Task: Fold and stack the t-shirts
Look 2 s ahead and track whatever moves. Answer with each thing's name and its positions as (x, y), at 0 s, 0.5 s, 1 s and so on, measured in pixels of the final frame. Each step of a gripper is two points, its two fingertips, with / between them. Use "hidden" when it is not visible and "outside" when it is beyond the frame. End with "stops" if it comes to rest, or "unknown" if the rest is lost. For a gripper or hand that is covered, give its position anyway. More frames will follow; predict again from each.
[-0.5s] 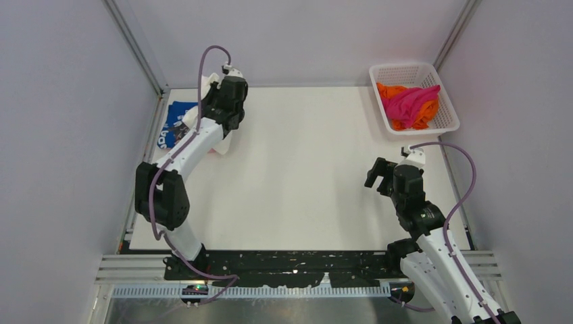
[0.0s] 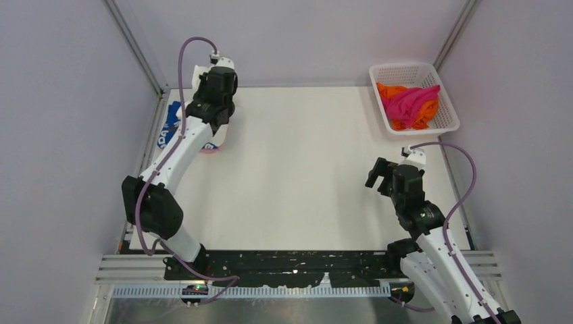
white t-shirt: (209, 108) (204, 125) (199, 126) (193, 126) (190, 125)
robot's left gripper: (196, 96)/(197, 97) (183, 108)/(185, 109) (155, 118)/(180, 116) (165, 116)/(191, 106) (216, 187)/(241, 182)

